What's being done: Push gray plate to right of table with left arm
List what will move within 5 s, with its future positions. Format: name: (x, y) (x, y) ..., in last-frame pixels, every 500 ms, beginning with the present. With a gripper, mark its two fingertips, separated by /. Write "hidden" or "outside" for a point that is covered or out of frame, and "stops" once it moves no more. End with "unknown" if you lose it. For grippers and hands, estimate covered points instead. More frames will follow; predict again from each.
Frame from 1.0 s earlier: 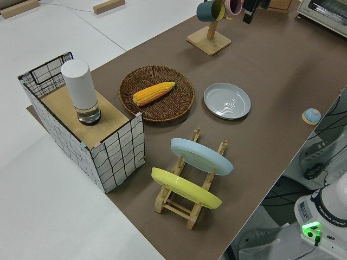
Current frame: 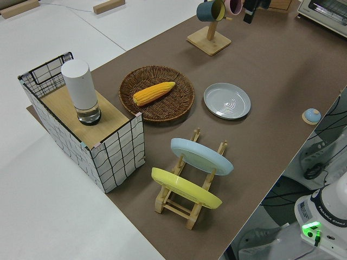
gray plate: (227, 101) (227, 101) (227, 101) (227, 101) (227, 101) (227, 101) (227, 101) (227, 101) (228, 100) (229, 99) (246, 88)
black robot gripper: (247, 22)/(265, 8) (244, 33)/(261, 18) (241, 44)/(257, 29) (236, 60)/(251, 45) (222, 93)/(235, 78) (216, 108)/(227, 93) (215, 114)/(226, 99) (215, 118)/(226, 103) (217, 116)/(223, 108) (219, 114)/(221, 112) (237, 102)/(238, 100)

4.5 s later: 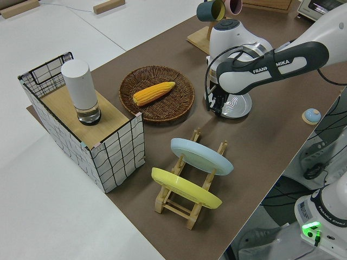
gray plate: (228, 100) (245, 89) (261, 78) (272, 70) (278, 63) (284, 57) (288, 55) stops
black robot gripper: (218, 115)/(220, 113) (236, 103)/(237, 100) (253, 90)/(254, 88) (265, 82)/(266, 80) (272, 76)/(273, 74) (279, 69)/(280, 67) (283, 69)/(287, 63) (285, 70)/(292, 59) (275, 67)/(284, 55) (263, 64)/(275, 50) (245, 57)/(259, 42)

